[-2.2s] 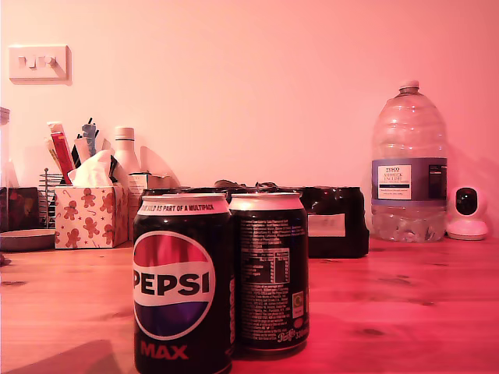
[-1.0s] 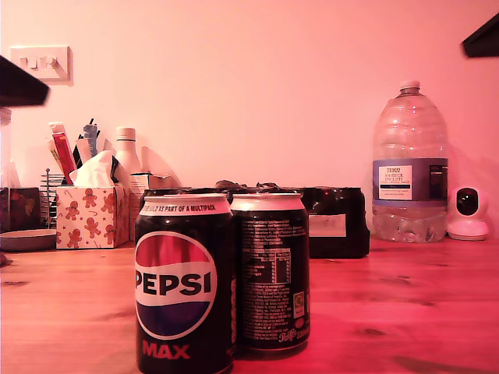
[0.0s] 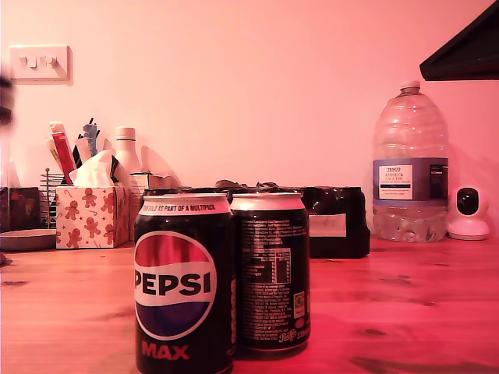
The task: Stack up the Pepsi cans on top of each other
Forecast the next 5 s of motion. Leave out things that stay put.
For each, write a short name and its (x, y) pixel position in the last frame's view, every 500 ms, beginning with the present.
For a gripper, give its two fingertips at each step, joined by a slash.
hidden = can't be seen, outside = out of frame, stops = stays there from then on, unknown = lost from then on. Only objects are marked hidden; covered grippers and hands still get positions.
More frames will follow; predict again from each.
black Pepsi Max can: (185, 286) (185, 286) (185, 286) (185, 286) (185, 286) (185, 286) (185, 289) (185, 294) (171, 211) (158, 128) (171, 107)
left gripper: (12, 92)/(10, 117) (39, 97)/(31, 130) (66, 103)/(53, 144) (125, 158)/(96, 186) (183, 222)/(140, 232) (222, 257)/(177, 257) (229, 267)/(187, 265) (228, 271)/(191, 269) (210, 190)/(175, 195) (191, 109)/(159, 121) (202, 90)/(170, 104)
right gripper: (421, 69)/(426, 76) (419, 79)/(423, 86) (416, 88)/(421, 95) stops

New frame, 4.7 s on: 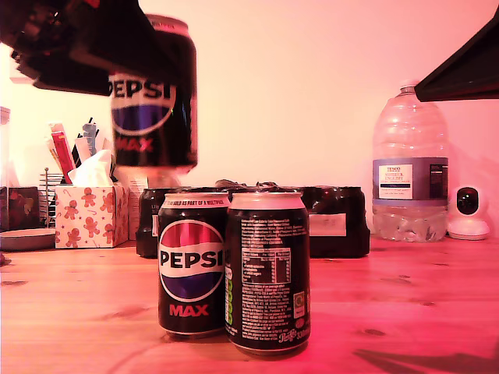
black Pepsi Max can: (153, 95) (183, 115) (189, 119) stops
left gripper: (184, 77)/(153, 92) (214, 98)/(181, 111) (217, 103)/(186, 117) (215, 103)/(184, 119) (215, 105)/(185, 122) (215, 97)/(177, 118) (226, 40)/(184, 67) outside (113, 0)/(78, 0) (119, 26)/(80, 53) (110, 89)/(78, 122)
right gripper: (416, 91)/(420, 97) (416, 91)/(420, 97) (416, 91)/(420, 97) (416, 91)/(420, 97) (416, 91)/(420, 97) (416, 91)/(420, 97) (411, 85)/(416, 92) (390, 69)/(403, 92) (354, 118)/(390, 146) (352, 164)/(391, 182) (356, 169)/(396, 190)

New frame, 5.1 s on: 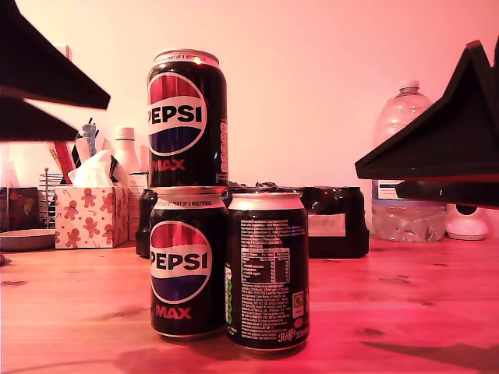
black Pepsi Max can: (267, 273) (267, 273) (267, 273) (267, 273) (266, 271) (261, 273) (261, 272) (261, 271) (269, 268) (284, 230) (290, 149)
left gripper: (108, 102)/(78, 136) (81, 141)/(55, 155) (62, 156)/(47, 158) (64, 164)/(52, 168) (64, 164)/(52, 168) (64, 165)/(52, 169) (63, 167)/(52, 171) (62, 169)/(51, 173) (61, 173)/(50, 177) stops
right gripper: (357, 170)/(397, 192) (358, 170)/(400, 199) (337, 206)/(376, 216) (305, 232)/(346, 237) (256, 243)/(298, 242) (235, 239)/(280, 239) (232, 244)/(269, 243) (229, 247)/(263, 245) (237, 242)/(270, 241) (252, 201)/(284, 207) (261, 117)/(291, 135)

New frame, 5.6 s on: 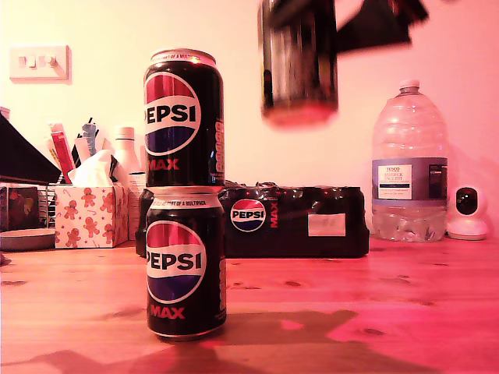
black Pepsi Max can: (298, 51) (264, 19) (237, 0) (220, 0) (202, 0) (192, 0) (191, 0) (189, 0) (186, 0) stops
left gripper: (60, 176)/(50, 179) (62, 170)/(51, 174) (64, 166)/(53, 170) (67, 165)/(56, 169) (69, 164)/(58, 168) stops
right gripper: (271, 17)/(300, 48) outside outside outside outside outside outside outside (162, 0)/(193, 0) stops

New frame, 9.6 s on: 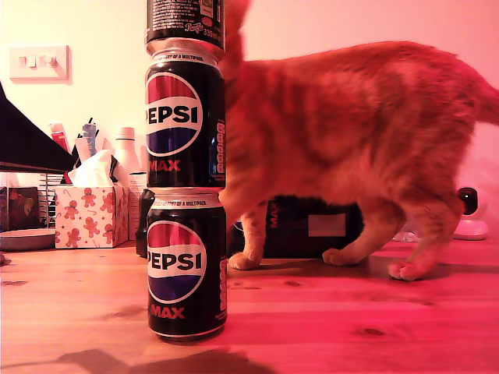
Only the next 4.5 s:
left gripper: (74, 163)/(62, 168) (74, 163)/(62, 168) (74, 163)/(62, 168) (70, 152)/(60, 157) (64, 139)/(56, 145) (51, 132)/(45, 137) (37, 125)/(32, 130) (23, 127)/(20, 132) (13, 139)/(10, 143) outside

